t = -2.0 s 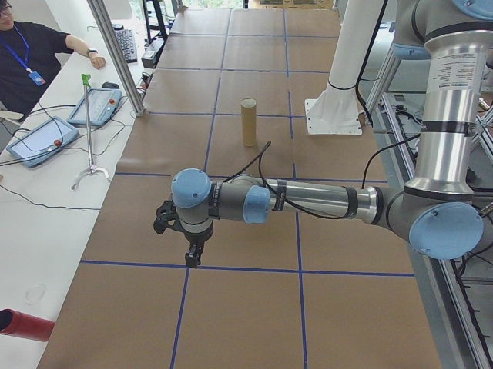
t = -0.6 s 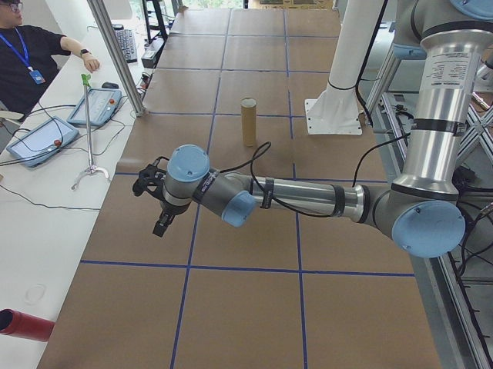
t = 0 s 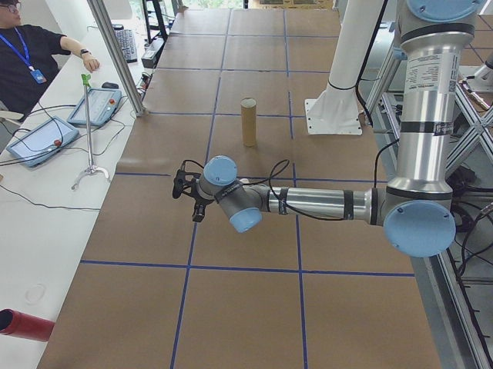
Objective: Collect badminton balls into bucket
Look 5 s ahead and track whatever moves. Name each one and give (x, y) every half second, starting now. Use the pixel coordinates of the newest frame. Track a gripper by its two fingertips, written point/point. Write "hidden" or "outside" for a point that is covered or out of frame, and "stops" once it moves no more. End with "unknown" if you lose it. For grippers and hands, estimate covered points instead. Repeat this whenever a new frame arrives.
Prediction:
white badminton shuttlecock: hidden hidden hidden (239, 186) (239, 186) (238, 186) (237, 179) (235, 167) (232, 155) (231, 120) (237, 98)
black robot gripper: (196, 222)/(199, 218) (212, 212)/(210, 206) (228, 201)/(222, 194) (241, 192)/(232, 184) (240, 192)/(232, 184) (239, 191)/(234, 186) (238, 182)/(234, 179) (236, 167)/(232, 164) (235, 153)/(231, 150) (230, 117)/(231, 114) (235, 94)/(238, 91)

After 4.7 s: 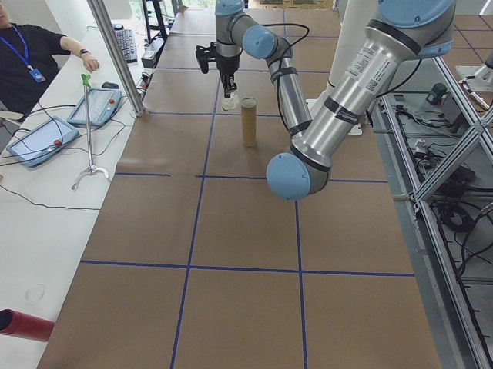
white badminton shuttlecock: (230, 101) (242, 95) (250, 91) (250, 92) (249, 93) (249, 95) (248, 99) stops
black robot gripper: (228, 98)/(232, 95) (240, 91)/(243, 88) (249, 87)/(251, 84) (249, 88)/(251, 85) (248, 88)/(250, 85) (241, 92)/(242, 88) (226, 100)/(227, 96) (211, 115)/(213, 111) (202, 175)/(204, 170) (192, 235)/(194, 230) (185, 275)/(188, 270)

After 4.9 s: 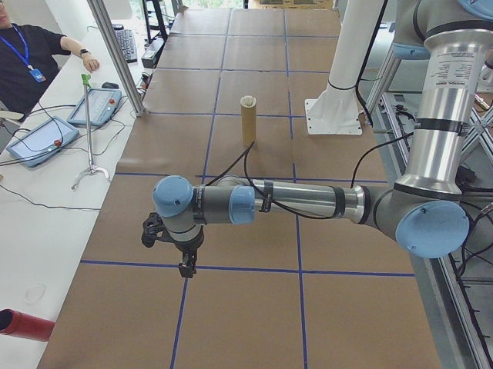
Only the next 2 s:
black robot gripper: (186, 278)/(188, 272) (185, 270)/(187, 265) (184, 264)/(186, 259) stops

